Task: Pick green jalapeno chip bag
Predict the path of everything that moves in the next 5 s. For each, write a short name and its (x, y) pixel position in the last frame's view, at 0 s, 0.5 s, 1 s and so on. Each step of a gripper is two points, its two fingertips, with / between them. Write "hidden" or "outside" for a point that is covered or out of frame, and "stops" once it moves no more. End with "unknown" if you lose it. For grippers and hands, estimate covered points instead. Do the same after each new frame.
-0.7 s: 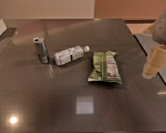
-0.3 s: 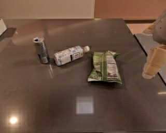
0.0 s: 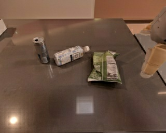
green jalapeno chip bag: (105, 68) (105, 68) (105, 68) (105, 68) (105, 68) (105, 68) (104, 70) (104, 73) (106, 74) (105, 68) (105, 61)
robot gripper: (144, 76)/(140, 33) (131, 73)/(128, 34) (123, 72)/(120, 36) (118, 73)/(115, 41) (112, 77)/(109, 48) (111, 77)/(108, 48) (109, 73)/(106, 52) (107, 68)/(105, 58) (107, 64)/(106, 61) (108, 59)/(107, 56) (109, 51)/(108, 48)

